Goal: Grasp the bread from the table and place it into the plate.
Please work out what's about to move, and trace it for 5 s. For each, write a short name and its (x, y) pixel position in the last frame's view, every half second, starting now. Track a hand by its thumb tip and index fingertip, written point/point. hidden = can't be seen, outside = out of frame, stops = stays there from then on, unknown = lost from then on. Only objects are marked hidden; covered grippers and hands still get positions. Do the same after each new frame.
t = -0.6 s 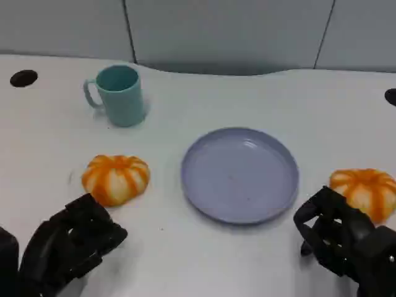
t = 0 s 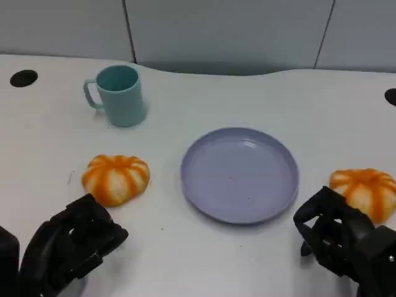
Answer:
orange striped bread roll: (116, 179) (116, 179) (116, 179) (118, 179) (121, 178) (127, 169) (169, 153) (234, 132) (243, 160) (253, 187) (253, 187)
left black robot hand: (126, 234)/(111, 223) (116, 216)/(120, 185) (106, 197)/(129, 147) (110, 194)/(131, 147) (118, 194)/(131, 157) (125, 188)/(134, 156) (162, 174)/(174, 141) (220, 158)/(238, 119) (226, 171)/(251, 129) (233, 185)/(264, 140) (200, 175)/(225, 125)
right black robot hand: (299, 225)/(296, 218) (295, 225)/(292, 218) (291, 224)/(288, 217) (291, 225)/(289, 219) (292, 227)/(290, 221) (292, 228)/(290, 222) (288, 228)/(286, 222) (281, 228)/(279, 222) (279, 230)/(277, 224) stops

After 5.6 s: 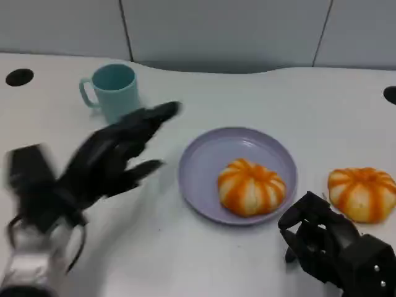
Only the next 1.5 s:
left black robot hand: (161, 163)/(179, 106) (119, 218)/(127, 184) (126, 245)/(118, 229) (127, 246)/(116, 234)
right black robot hand: (282, 231)/(280, 225) (283, 230)/(281, 223) (289, 231)/(286, 225) (293, 228)/(291, 222)

